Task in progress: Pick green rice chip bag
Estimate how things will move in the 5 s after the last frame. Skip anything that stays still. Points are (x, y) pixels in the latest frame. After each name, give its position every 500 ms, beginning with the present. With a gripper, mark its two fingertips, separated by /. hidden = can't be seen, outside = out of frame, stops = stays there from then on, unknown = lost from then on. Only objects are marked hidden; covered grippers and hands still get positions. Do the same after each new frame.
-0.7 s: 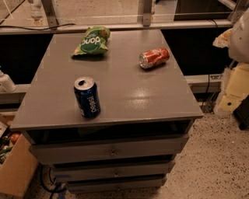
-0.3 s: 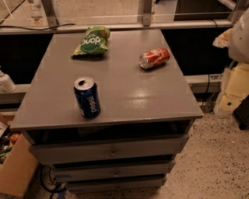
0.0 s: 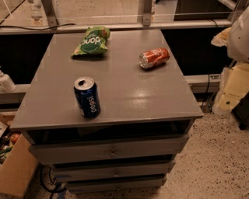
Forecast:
robot gripper: (219, 111)/(213, 42) (198, 97)/(194, 31) (180, 86)/(178, 23) (163, 78)/(163, 17) (146, 70)/(148, 12) (136, 66)/(139, 10) (125, 61)/(132, 9) (113, 59)/(123, 12) (102, 59)/(114, 20) (93, 60)/(105, 27) (92, 59)/(103, 30)

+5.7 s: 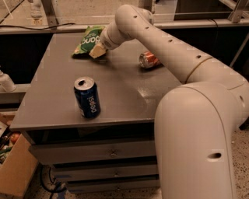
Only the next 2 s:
green rice chip bag: (92, 41) (91, 41) (88, 42) (87, 41) (86, 39)
robot gripper: (92, 56)/(102, 34) (94, 51)/(98, 42) (93, 47)/(97, 41) (92, 42)/(96, 35) (91, 37)/(94, 30)

